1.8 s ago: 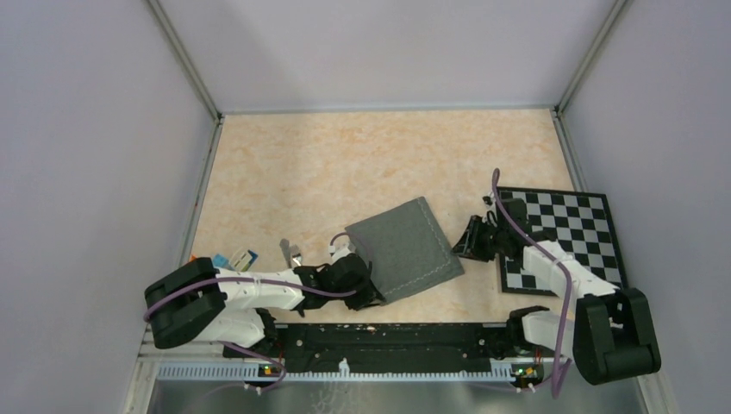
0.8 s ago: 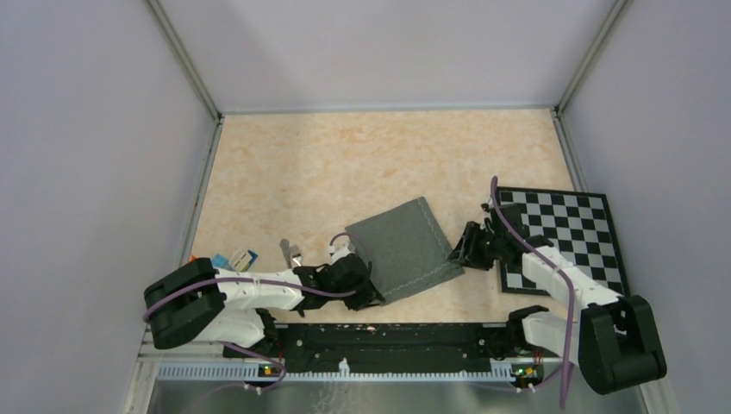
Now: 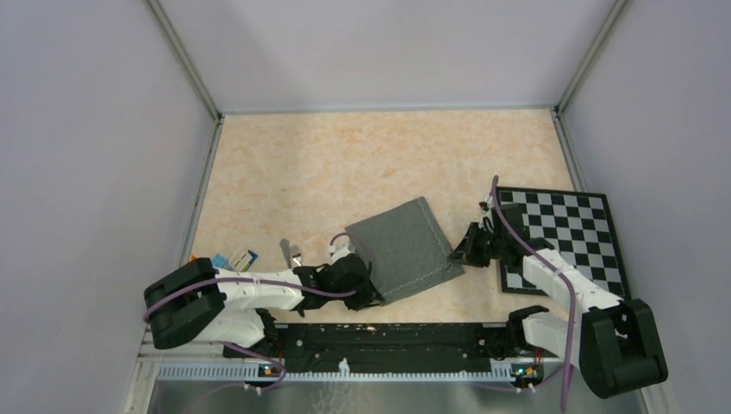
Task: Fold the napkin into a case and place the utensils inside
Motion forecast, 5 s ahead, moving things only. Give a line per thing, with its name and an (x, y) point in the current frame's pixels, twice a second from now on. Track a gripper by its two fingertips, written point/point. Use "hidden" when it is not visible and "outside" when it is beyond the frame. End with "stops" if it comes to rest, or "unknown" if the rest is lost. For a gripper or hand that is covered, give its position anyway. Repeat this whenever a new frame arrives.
robot's left gripper: (379, 301)/(383, 300) (370, 306)/(381, 299) (373, 304)/(378, 302) (374, 305)/(377, 303) (374, 306)/(376, 305) (374, 307)/(377, 306) (365, 311)/(372, 308) (378, 279)/(381, 277) (388, 285)/(388, 285) (385, 294)/(385, 294) (387, 275)/(398, 271)
robot's right gripper: (449, 258)/(449, 258) (427, 257)/(427, 257) (386, 242)/(386, 242) (364, 236)/(364, 236) (357, 230)/(357, 230) (355, 230)/(355, 230) (348, 224)/(354, 226) (373, 193)/(379, 194) (392, 208)/(396, 210) (394, 200)/(398, 203) (409, 201)/(416, 204)

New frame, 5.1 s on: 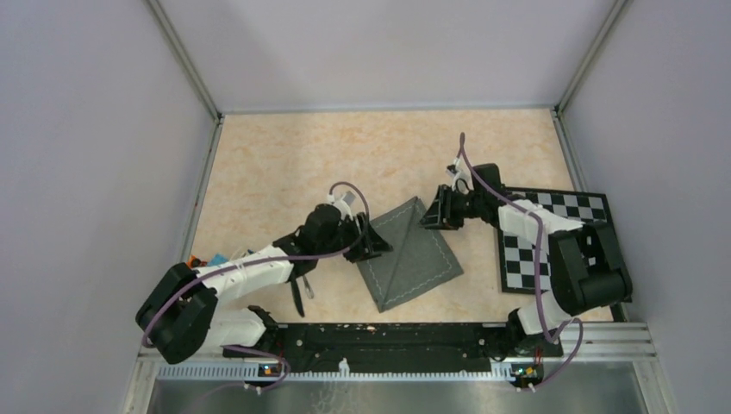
grey cloth napkin: (403, 254) (397, 252) (388, 240) stops
robot's left gripper: (381, 253)/(392, 248) (364, 249)/(373, 245) (348, 218)/(364, 212) (318, 240)/(338, 229) (315, 246)/(335, 234) (315, 248)/(335, 236) (315, 248)/(335, 236) (326, 259)/(343, 242) (338, 263)/(348, 245) (340, 251)/(344, 241) (339, 242)/(339, 242)
robot's right gripper: (418, 225)/(424, 227) (421, 246)/(425, 247) (405, 225)/(422, 222) (385, 287)/(394, 270) (386, 283)/(390, 271) (386, 289)/(391, 275) (383, 283)/(386, 276) stops

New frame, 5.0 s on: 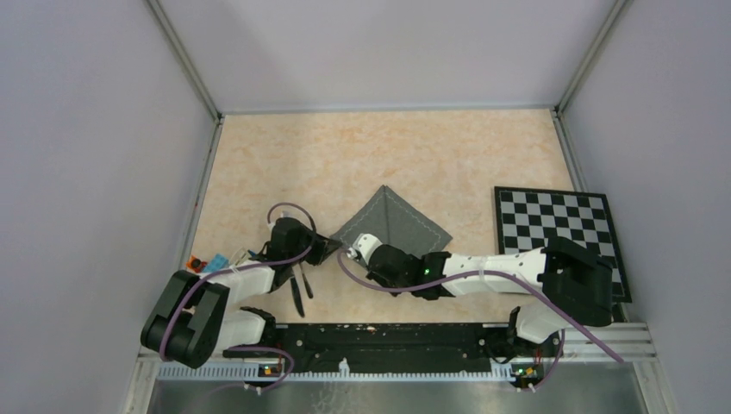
grey cloth napkin: (391, 241) (391, 242) (391, 242) (391, 242) (386, 245) (360, 258) (321, 244) (370, 261) (374, 262) stops
robot's left gripper: (339, 242)/(339, 242) (341, 243)/(341, 243) (341, 242)/(341, 242) (341, 242)/(341, 242) (340, 242)/(340, 242) (327, 212)/(327, 212) (353, 198)/(353, 198) (406, 199)/(411, 198) (395, 209)/(420, 212) (411, 284)/(428, 290) (386, 276)/(405, 277)
robot's right gripper: (384, 277)/(384, 276) (385, 292)/(395, 276) (380, 286)/(384, 278) (378, 290)/(385, 278) (384, 279)/(384, 279) (339, 282)/(339, 282) (355, 268)/(355, 268) (408, 281)/(410, 281) (429, 262)/(438, 264) (427, 249)/(432, 252) (419, 219)/(425, 222)

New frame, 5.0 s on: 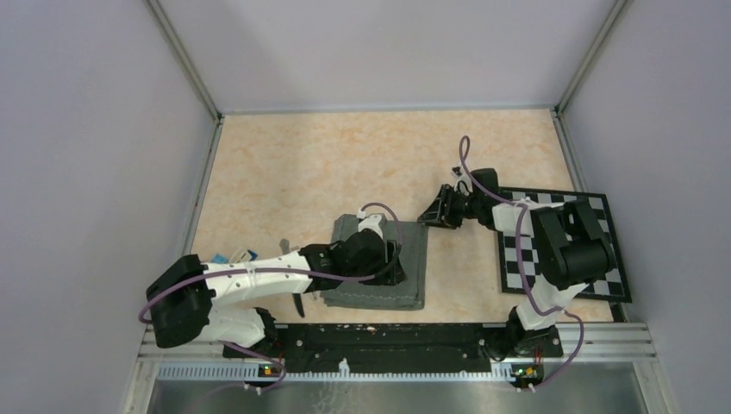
robot's left gripper: (386, 276)/(405, 277) (385, 277)/(404, 277) (383, 278)/(401, 278) (386, 280)/(404, 280) (409, 267)/(429, 268) (413, 290)/(429, 294) (412, 296)/(423, 300) (413, 296)/(420, 299) (422, 296)/(423, 297) (416, 294)/(435, 302) (372, 239)/(392, 235)
robot's right gripper: (419, 219)/(425, 223) (416, 221)/(420, 222) (419, 213)/(419, 213) (430, 219)/(430, 219) (434, 221)/(442, 224) (431, 265)/(437, 267) (428, 293)/(431, 294) (427, 298)/(428, 298) (426, 298)/(426, 298) (429, 287)/(435, 289) (426, 296)/(428, 296)

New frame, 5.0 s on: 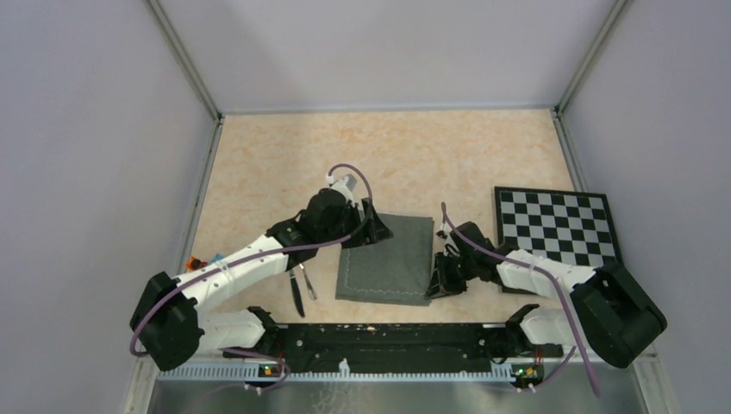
grey cloth napkin: (386, 258) (383, 246) (383, 246) (386, 243) (386, 241) (388, 242) (395, 242) stops
robot's left gripper: (371, 238)/(391, 234) (350, 210)/(365, 199) (341, 211)/(353, 200) (337, 213)/(350, 203) (346, 209)/(358, 199) (343, 208)/(358, 198) (340, 204)/(357, 197) (325, 221)/(345, 213) (307, 225)/(330, 215) stops
robot's right gripper: (427, 295)/(428, 295) (423, 250)/(440, 251) (395, 203)/(397, 204) (400, 200)/(403, 201) (409, 238)/(413, 239) (415, 248)/(418, 249) (437, 250)/(443, 251) (379, 284)/(394, 263) (367, 286)/(371, 266) (371, 292)/(373, 276) (372, 283)/(373, 275)

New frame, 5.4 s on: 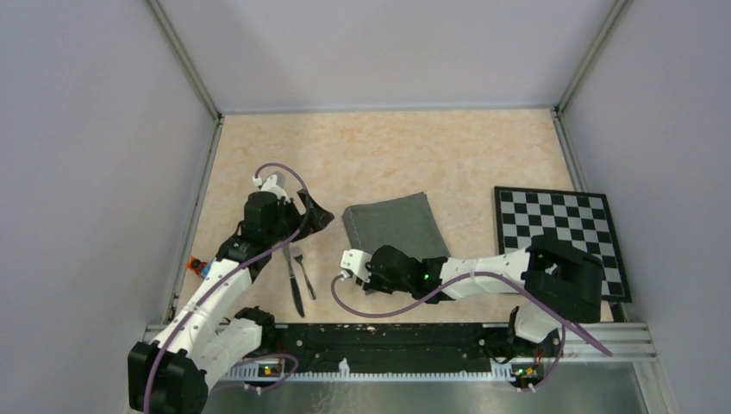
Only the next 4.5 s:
robot's left gripper: (308, 226)/(331, 216) (309, 226)/(332, 216) (312, 226)/(335, 216) (332, 230)/(351, 219) (337, 231)/(355, 220) (338, 231)/(356, 220) (338, 232)/(356, 221) (343, 232)/(360, 221) (360, 215)/(370, 206) (358, 213)/(369, 205)
robot's right gripper: (369, 278)/(371, 271) (371, 280)/(371, 277) (393, 232)/(393, 232) (414, 219)/(414, 219) (412, 205)/(412, 205) (415, 203)/(415, 203) stops

